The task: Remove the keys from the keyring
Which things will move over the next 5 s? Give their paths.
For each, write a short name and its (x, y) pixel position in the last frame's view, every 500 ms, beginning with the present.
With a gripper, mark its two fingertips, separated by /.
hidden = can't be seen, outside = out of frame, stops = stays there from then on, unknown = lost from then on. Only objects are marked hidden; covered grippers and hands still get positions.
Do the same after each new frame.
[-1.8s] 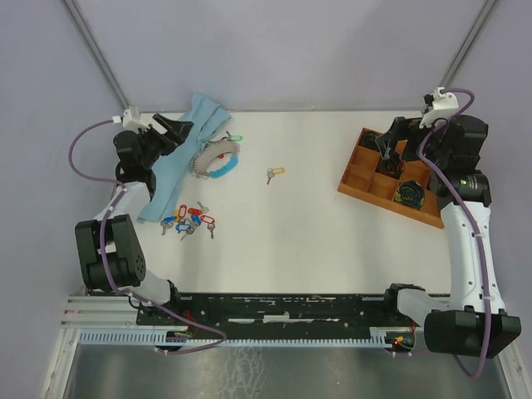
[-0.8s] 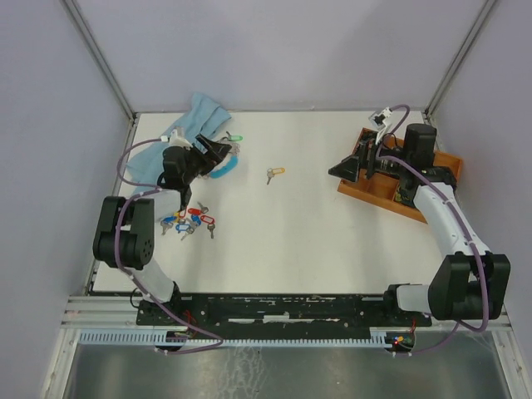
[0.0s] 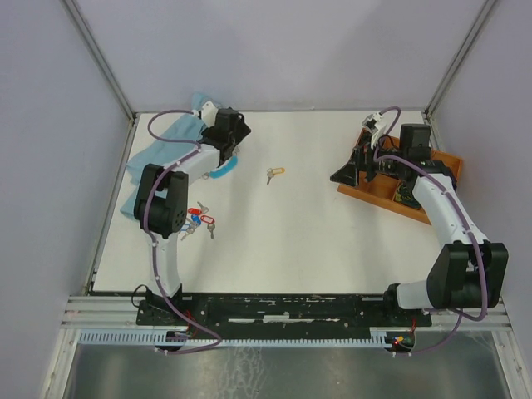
large keyring with blue handle and keys: (216, 158) (216, 158) (217, 158) (217, 158) (218, 159) (220, 162) (227, 170) (226, 170) (227, 172) (234, 177) (243, 181)
robot's left gripper: (227, 141)/(242, 128) (217, 163)/(231, 152) (227, 159)/(239, 154) (229, 156)/(241, 153) (228, 161)/(239, 158) (233, 166)/(243, 165) (239, 176)/(251, 179) (237, 177)/(246, 180) (241, 177)/(246, 179) (248, 174)/(254, 176) (257, 183)/(261, 184)
robot's right gripper: (332, 177)/(345, 167) (332, 179)/(345, 169) (331, 179)/(344, 169) (330, 178)/(342, 169) (330, 178)/(341, 169) (330, 176)/(341, 166) (330, 176)/(340, 165) (330, 176)/(340, 165) (314, 185)/(323, 176) (286, 189)/(299, 186) (264, 200)/(277, 198)

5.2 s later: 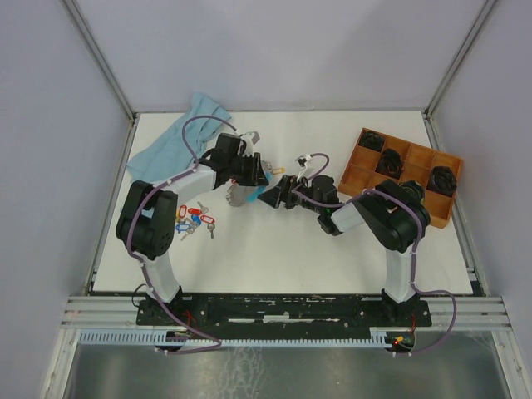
large keyring with blue handle and keys: (249, 184) (258, 187) (265, 177) (272, 163) (300, 177) (333, 198) (329, 210) (325, 214) stops
robot's left gripper: (263, 183)/(267, 184) (272, 185)/(276, 184) (273, 181)/(279, 179) (254, 170)/(264, 174) (243, 183)/(255, 200) (265, 195)/(272, 219) (286, 215)/(290, 242) (299, 209)/(303, 235) (307, 215)/(310, 236) (309, 215)/(315, 234) (306, 203)/(315, 230)
robot's right gripper: (259, 196)/(272, 194) (262, 194)/(270, 193) (269, 188)/(269, 188) (281, 170)/(281, 170) (339, 168)/(339, 167) (351, 195)/(351, 194) (344, 197)/(344, 197) (342, 202)/(342, 202) (340, 206)/(340, 206) (341, 208)/(341, 208) (341, 211)/(341, 211)

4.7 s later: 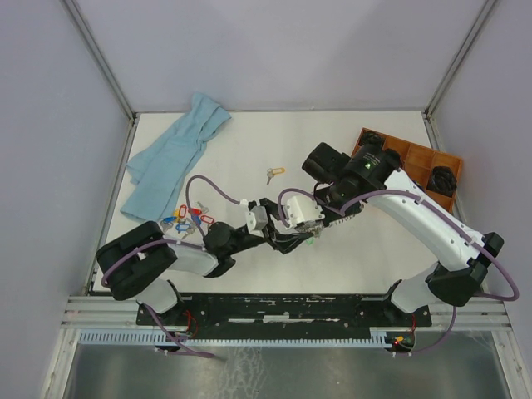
large keyring with blue handle and keys: (328, 214) (328, 216) (328, 217) (328, 221) (324, 226) (323, 228) (323, 227) (322, 218) (320, 210) (319, 205) (319, 205)
robot's left gripper: (306, 211)/(313, 232) (309, 208)/(315, 226) (315, 211)/(318, 222) (319, 219)/(319, 219) (312, 225)/(312, 225) (307, 222)/(307, 222) (305, 219)/(306, 222) (268, 209)/(277, 232) (277, 223)/(285, 237) (285, 222)/(294, 237) (287, 218)/(295, 229)
robot's right gripper: (342, 210)/(342, 209) (341, 211)/(341, 211) (340, 213)/(340, 212) (340, 213)/(340, 213) (344, 227)/(341, 214) (325, 224)/(323, 215) (321, 218)/(321, 218) (328, 195)/(328, 195) (322, 192)/(322, 192) stops

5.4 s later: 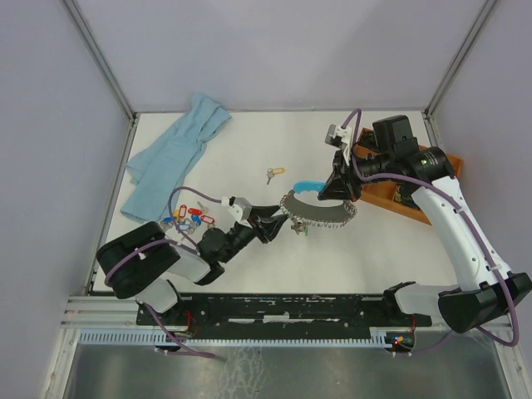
robot's left gripper: (280, 206)/(288, 214) (272, 208)/(280, 215) (275, 219)/(285, 232) (285, 211)/(294, 221) (275, 200)/(285, 205) (262, 211)/(276, 222) (271, 219)/(283, 237) (280, 217)/(292, 236) (285, 213)/(291, 221) (283, 213)/(291, 222) (284, 214)/(294, 227)

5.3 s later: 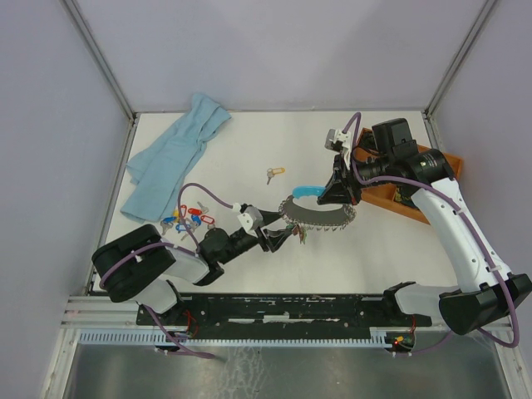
robot's left gripper: (285, 214)/(295, 228) (286, 219)/(290, 225) (286, 224)/(286, 224) (285, 222)/(288, 226) (287, 220)/(293, 229) (289, 215)/(296, 225) (292, 222)/(292, 223) (288, 225)/(288, 225) (286, 233)/(286, 233) stops

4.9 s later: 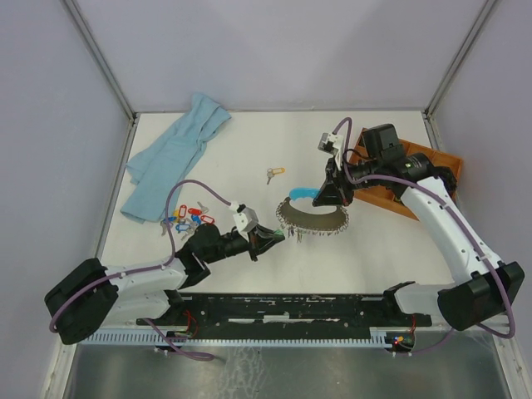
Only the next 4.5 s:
large keyring with blue handle and keys: (312, 213) (308, 209) (314, 203) (314, 206) (297, 226) (278, 239) (266, 222) (261, 216) (265, 219) (276, 205)
robot's left gripper: (284, 237)/(284, 237) (286, 222)/(286, 222) (293, 200)/(293, 200) (296, 197)/(296, 197) (295, 222)/(295, 222) (293, 237)/(293, 237) (263, 211)/(263, 211) (250, 187)/(250, 187) (255, 188)/(255, 188) (267, 190)/(267, 190)
robot's right gripper: (314, 201)/(314, 201) (310, 198)/(312, 194) (324, 193)/(333, 176) (324, 231)/(320, 200) (317, 227)/(310, 200) (308, 233)/(300, 209) (315, 232)/(307, 209) (318, 220)/(315, 197) (307, 203)/(307, 179) (288, 202)/(286, 179)

